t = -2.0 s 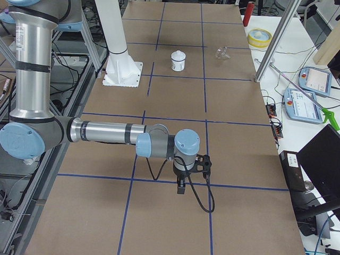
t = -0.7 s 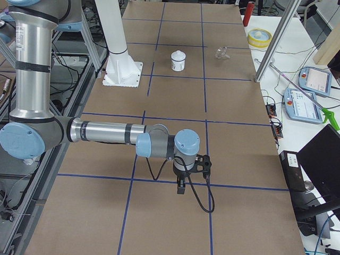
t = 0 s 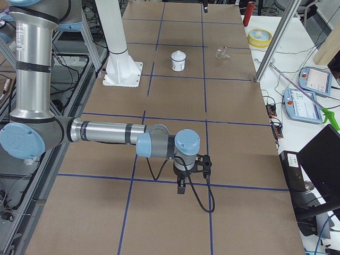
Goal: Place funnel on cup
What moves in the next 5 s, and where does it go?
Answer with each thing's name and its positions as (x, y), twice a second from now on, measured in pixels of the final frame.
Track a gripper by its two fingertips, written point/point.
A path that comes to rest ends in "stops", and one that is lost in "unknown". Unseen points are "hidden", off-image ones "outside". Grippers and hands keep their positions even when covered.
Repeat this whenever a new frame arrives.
robot's left gripper: (203, 16)/(204, 18) (191, 38)/(194, 42) (181, 48)/(184, 54) (180, 50)/(183, 57) (178, 52)/(181, 58) (177, 51)/(180, 58) (177, 51)/(180, 58) (177, 51)/(180, 58) (177, 53)/(179, 57) (177, 53)/(178, 56) (179, 46)/(180, 48)

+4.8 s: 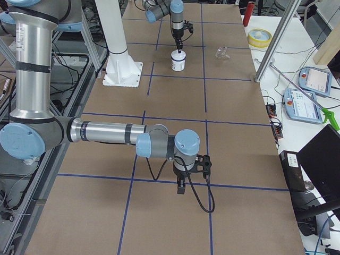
white cup lid: (178, 54) (179, 48) (180, 43) (180, 41) (180, 45) (181, 48) (181, 51) stops
robot's left gripper: (177, 51)/(178, 54) (180, 37)/(181, 39) (179, 38)/(179, 40) (180, 46)/(180, 48) (180, 48)/(180, 51) (180, 49)/(180, 51) (180, 48)/(180, 52) (182, 42)/(184, 47) (195, 37)/(202, 37) (206, 45)/(215, 41) (217, 49)/(226, 44)

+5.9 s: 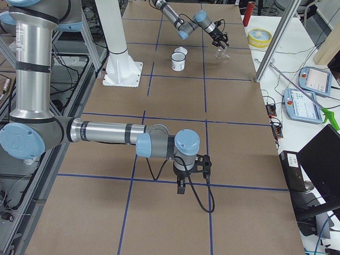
clear funnel: (222, 53) (224, 50) (225, 46) (218, 42) (200, 35) (189, 36) (179, 40) (178, 45) (178, 48) (177, 51) (177, 53)
robot's left gripper: (222, 50)/(227, 47) (226, 48)/(226, 48) (228, 42)/(228, 42) (218, 34)/(219, 33) (202, 28)/(202, 28) (183, 38)/(183, 38) (181, 44)/(181, 44) (183, 50)/(183, 50) (182, 53)/(182, 54) (179, 57)/(179, 57) (179, 58)/(179, 58)

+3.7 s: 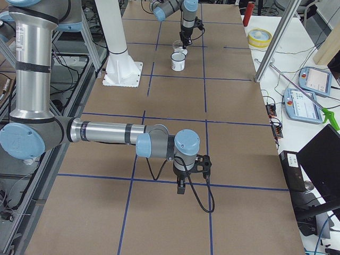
clear funnel: (178, 46) (178, 49) (177, 51) (176, 54) stops
robot's left gripper: (183, 50)/(183, 51) (180, 56)/(180, 56) (179, 57)/(179, 57) (179, 58)/(179, 59) (180, 59)/(180, 60) (180, 60)/(180, 60) (181, 52)/(184, 58) (190, 27)/(192, 34) (202, 2)/(201, 9) outside outside

